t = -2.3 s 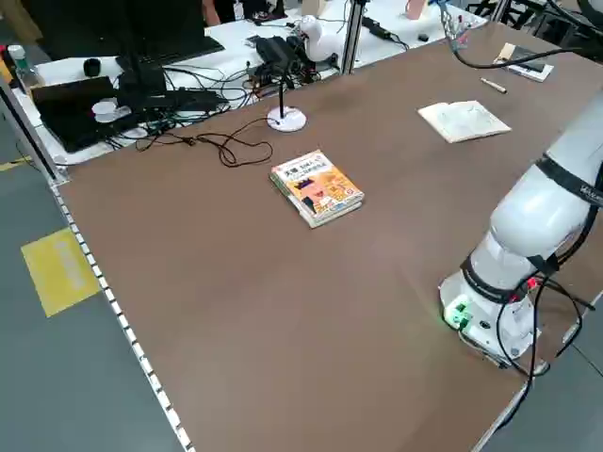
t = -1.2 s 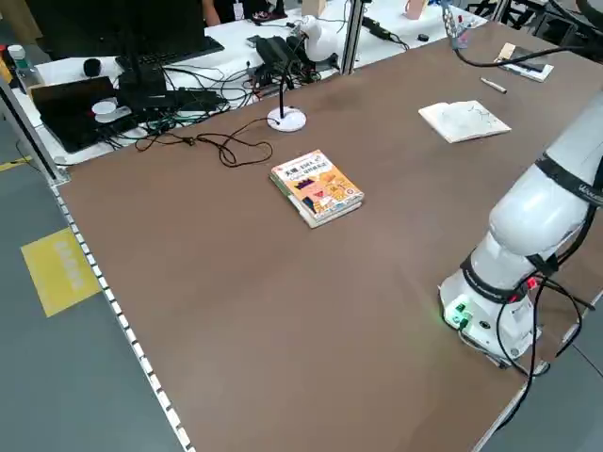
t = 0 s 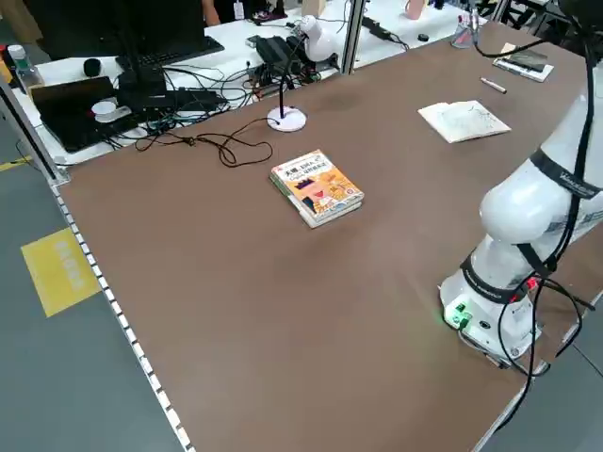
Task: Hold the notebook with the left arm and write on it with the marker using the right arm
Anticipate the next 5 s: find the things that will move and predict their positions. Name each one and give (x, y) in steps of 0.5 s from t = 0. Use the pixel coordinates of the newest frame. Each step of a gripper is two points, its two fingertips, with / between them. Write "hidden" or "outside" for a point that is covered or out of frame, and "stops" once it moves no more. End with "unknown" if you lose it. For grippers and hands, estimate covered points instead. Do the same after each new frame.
left gripper: (467, 8)/(488, 2) (464, 26)/(485, 19) (460, 43)/(482, 35) (457, 59)/(477, 52) (453, 75)/(472, 68) (447, 86)/(466, 79) (441, 96)/(459, 90) (437, 105)/(455, 98) (436, 111)/(451, 105) (432, 116)/(443, 112) (428, 121)/(432, 119)

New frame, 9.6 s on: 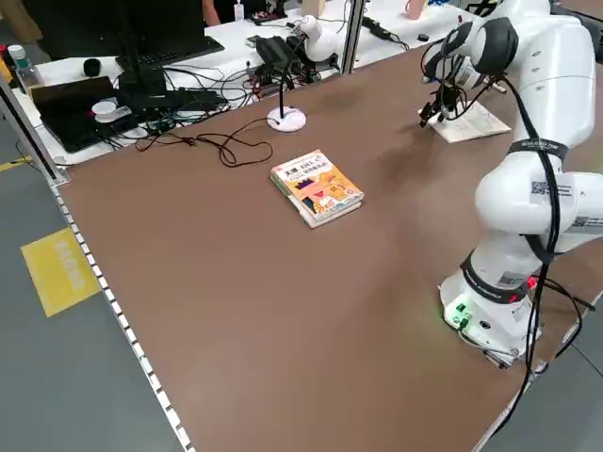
right gripper: outside outside outside (493, 48)/(509, 42) (490, 60)/(507, 53) (489, 67)/(505, 60) (488, 73)/(504, 67) (487, 79)/(503, 72) (486, 82)/(502, 76) stops

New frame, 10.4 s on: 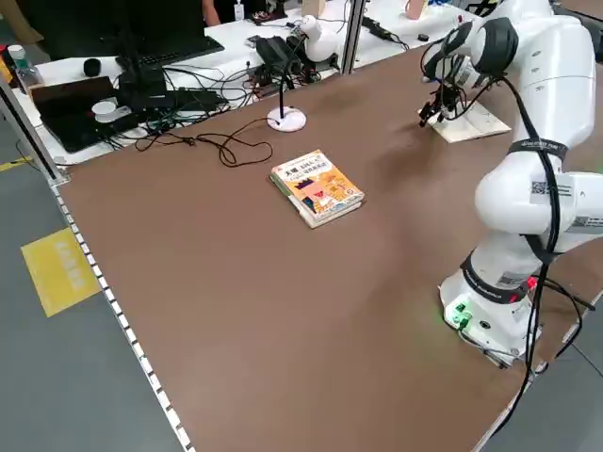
white marker pen: (493, 77) (493, 80) (493, 82) (493, 86) (493, 91) (493, 95) (493, 98) (493, 101) (493, 105) stops
right gripper: (491, 79)/(496, 75) (491, 81)/(496, 78) (491, 83)/(496, 80) (491, 87)/(496, 85) (491, 91)/(496, 90) (491, 94)/(496, 94) (491, 97)/(496, 98) (491, 100)/(496, 101) (491, 103)/(496, 105) stops

